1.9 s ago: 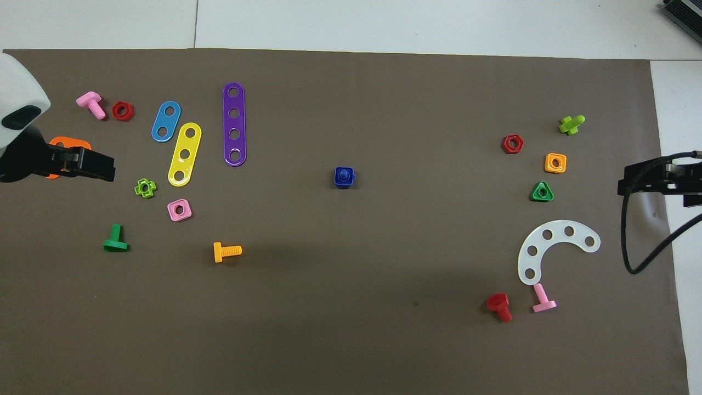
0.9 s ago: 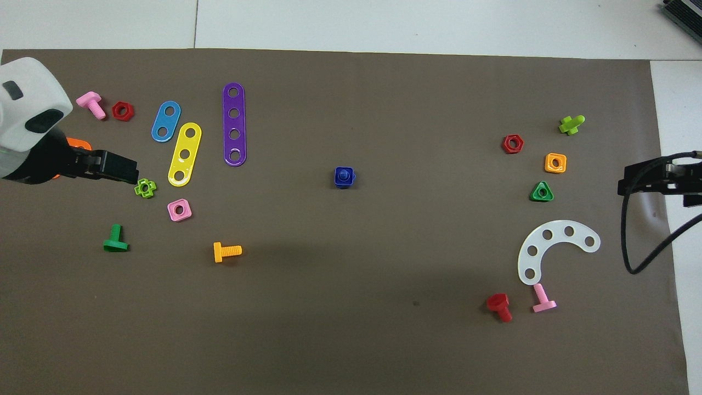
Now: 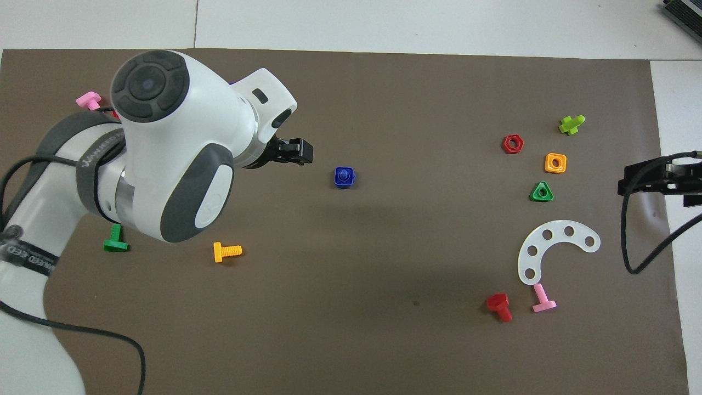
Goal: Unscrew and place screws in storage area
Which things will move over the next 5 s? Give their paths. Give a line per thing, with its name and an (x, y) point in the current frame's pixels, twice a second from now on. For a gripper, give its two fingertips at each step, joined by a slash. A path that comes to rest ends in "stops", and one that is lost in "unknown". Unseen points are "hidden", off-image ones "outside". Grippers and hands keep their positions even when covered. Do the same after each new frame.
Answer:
blue square nut: (344, 176) (344, 176) (344, 176) hidden hidden hidden hidden hidden hidden hidden (259, 138)
robot's left gripper: (299, 156)/(253, 155) (348, 164)/(310, 159) (351, 159)/(315, 153) (359, 174)/(325, 165) (357, 178)/(325, 170) (355, 181)/(326, 174) (353, 181)/(329, 174) (350, 180)/(332, 175) (350, 177)/(331, 172) (342, 164)/(323, 160) (276, 141)/(256, 141)

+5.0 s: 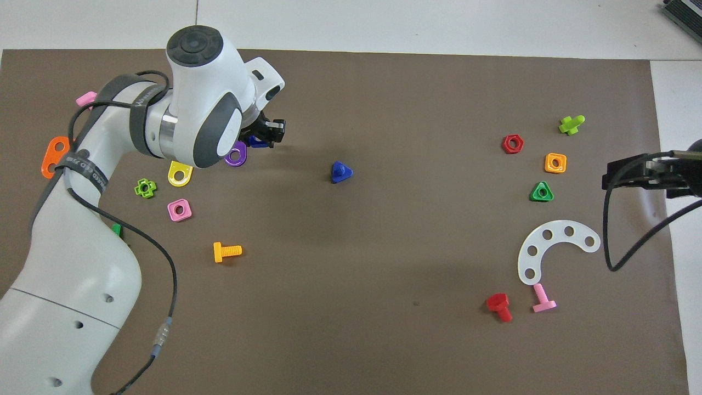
blue square nut: (259, 138) (221, 160) (222, 184) stops
blue triangular-head screw: (341, 172) (341, 172) (341, 172) hidden hidden hidden hidden hidden (460, 156) (514, 192) (516, 197)
robot's left gripper: (270, 141)/(250, 140) (228, 164)/(209, 161) (228, 185)/(209, 181) (231, 177)/(192, 170) (187, 160)/(141, 155) (117, 158)/(62, 156) (95, 160)/(35, 158) (103, 160)/(43, 158) stops
robot's right gripper: (669, 190)/(608, 182) (524, 167)/(472, 162) (403, 169)/(360, 163) (368, 167)/(332, 164) (357, 168)/(332, 167) (355, 168)/(331, 166) (349, 170)/(337, 170) (350, 161)/(342, 160) (479, 154)/(469, 154) (532, 196)/(524, 196) (521, 195)/(514, 194)

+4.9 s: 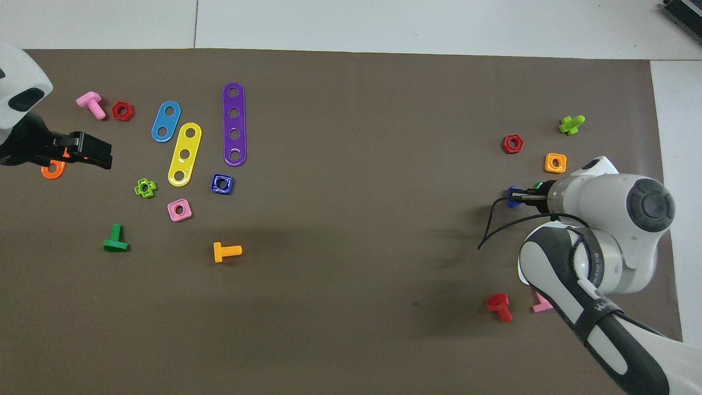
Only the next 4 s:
robot's right gripper: (524, 196)/(516, 195) (523, 190)/(511, 189) (609, 189)/(562, 182) outside/(649, 195) outside/(648, 189) outside/(647, 191) outside/(643, 191) outside/(646, 191) (688, 198)/(625, 191)

